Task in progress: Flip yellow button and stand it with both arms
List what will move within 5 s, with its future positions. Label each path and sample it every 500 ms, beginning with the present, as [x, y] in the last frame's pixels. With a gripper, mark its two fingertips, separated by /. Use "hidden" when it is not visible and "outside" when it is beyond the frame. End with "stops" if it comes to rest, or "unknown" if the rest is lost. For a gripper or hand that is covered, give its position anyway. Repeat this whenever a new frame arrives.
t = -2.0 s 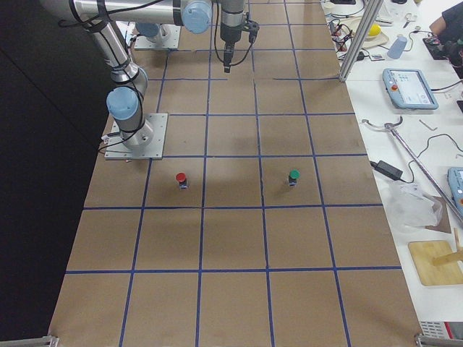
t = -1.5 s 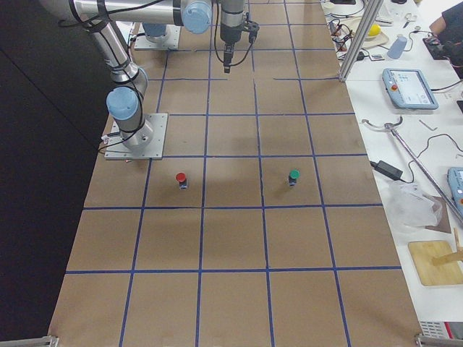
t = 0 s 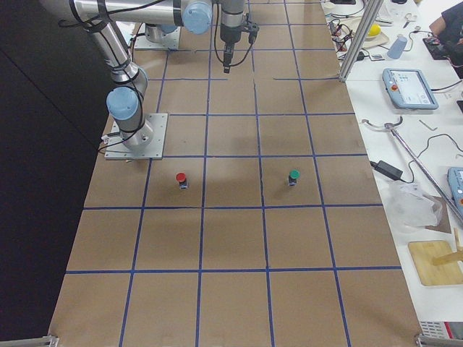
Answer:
robot gripper: [226, 72]/[226, 69] [227, 72]/[227, 69] [227, 72]/[227, 69] [227, 66]/[225, 62] [228, 55]/[224, 52] [230, 40]/[224, 37] [232, 24]/[224, 23] [233, 12]/[224, 11] [233, 9]/[223, 8] [233, 5]/[221, 5] [234, 10]/[223, 11]

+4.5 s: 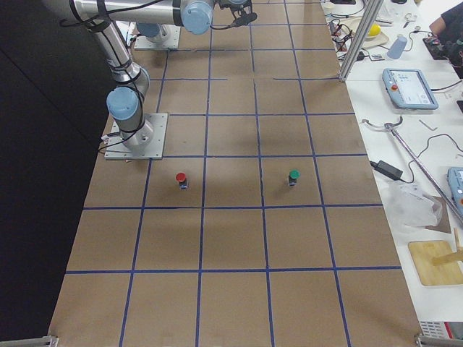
yellow push button: hidden hidden hidden hidden hidden [237, 135] [240, 155] [239, 167] [238, 174] [237, 177] [237, 179]
robot gripper: [233, 5]/[221, 5] [234, 11]/[223, 11] [235, 16]/[225, 16] [236, 25]/[227, 26] [237, 75]/[232, 74] [237, 126]/[236, 122] [240, 157]/[239, 153] [239, 169]/[239, 164] [239, 175]/[238, 171] stops

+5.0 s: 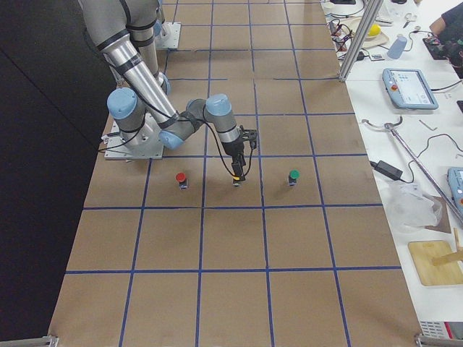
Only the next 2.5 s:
robot gripper: [240, 180]/[239, 174] [239, 161]/[237, 155] [238, 141]/[236, 136] [232, 119]/[230, 115] [225, 95]/[224, 91] [217, 72]/[217, 68]

